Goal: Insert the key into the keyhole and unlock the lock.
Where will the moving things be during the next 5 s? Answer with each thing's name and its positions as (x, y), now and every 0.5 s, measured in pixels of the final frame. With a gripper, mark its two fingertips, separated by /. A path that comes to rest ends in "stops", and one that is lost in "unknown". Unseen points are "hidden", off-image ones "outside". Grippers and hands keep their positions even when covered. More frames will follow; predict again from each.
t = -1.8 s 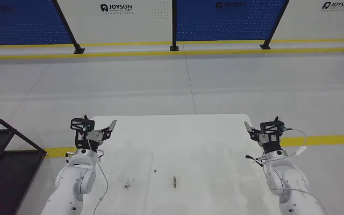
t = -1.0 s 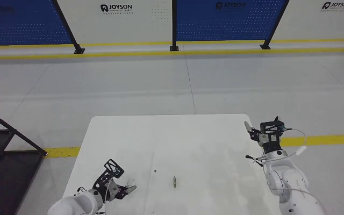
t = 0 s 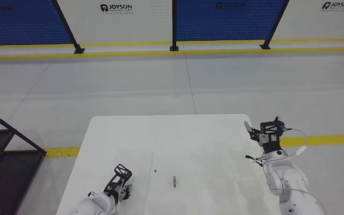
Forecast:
small silver key: (127, 187) (127, 187) hidden hidden hidden (124, 176) (128, 179) stops
brass padlock: (175, 182) (175, 182) (175, 182) (175, 182) (175, 182) (175, 182) (175, 182) (175, 182) (175, 182) (175, 178) (176, 174)
robot's left gripper: (125, 180)/(134, 187) (125, 179)/(132, 184) (125, 179)/(133, 185) (127, 180)/(132, 185) (128, 181)/(128, 181) (125, 175)/(125, 175) (130, 177)/(130, 177) stops
robot's right gripper: (242, 122)/(277, 118) (242, 122)/(277, 118) (242, 122)/(277, 118) (242, 122)/(277, 118) (242, 122)/(277, 118) (242, 122)/(277, 118) (238, 125)/(272, 118) (191, 187)/(209, 159) (169, 202)/(185, 173) (165, 192)/(177, 174) (171, 179)/(172, 177)

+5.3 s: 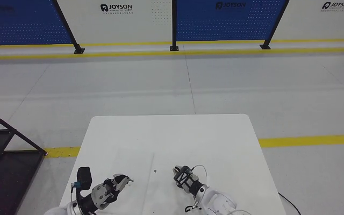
small silver key: (129, 180) (132, 178) (135, 176) (142, 174) (144, 170) (148, 168) (154, 167) (158, 166) (161, 165) stops
brass padlock: (176, 172) (178, 164) (179, 157) (171, 161) (168, 163) (170, 162) (173, 162) stops
robot's left gripper: (129, 177)/(129, 177) (131, 173)/(131, 173) (131, 173)/(131, 173) (138, 171)/(138, 172) (140, 169)/(140, 169) (143, 165)/(143, 165) (150, 165)/(150, 165) (155, 164)/(155, 164) (156, 163)/(156, 163) (157, 163)/(157, 163) (160, 163)/(160, 164)
robot's right gripper: (173, 169)/(174, 169) (177, 156)/(177, 156) (178, 153)/(178, 153) (169, 158)/(169, 158) (168, 159)/(168, 159) (170, 159)/(170, 159) stops

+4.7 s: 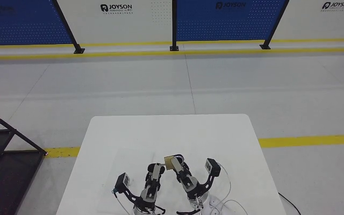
small silver key: (162, 165) (163, 165) (163, 165) (164, 165) (166, 166) (167, 168) (168, 169) (168, 169) (168, 169) (168, 167) (163, 172)
robot's left gripper: (158, 163)/(158, 163) (160, 160)/(161, 168) (158, 161)/(158, 166) (159, 164)/(159, 164) (160, 164)/(160, 165) (164, 170)/(164, 170) (165, 170)/(166, 170) (166, 170)/(167, 171) (167, 169)/(167, 170) (161, 168)/(167, 172) (133, 164)/(151, 192)

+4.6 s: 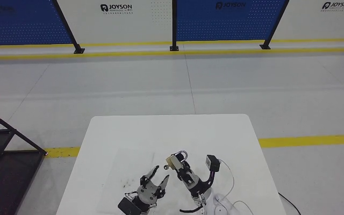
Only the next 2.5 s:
small silver key: (168, 166) (161, 173) (155, 181) (150, 187) (151, 182) (157, 169)
brass padlock: (176, 160) (167, 167) (158, 173) (152, 178) (154, 175) (163, 164)
robot's left gripper: (155, 165)/(170, 176) (128, 165)/(142, 192) (111, 173)/(118, 195) (109, 172)/(118, 191) stops
robot's right gripper: (170, 156)/(170, 156) (161, 158)/(161, 158) (141, 176)/(142, 176) (145, 179)/(148, 177) (141, 182)/(155, 172) (143, 181)/(163, 167)

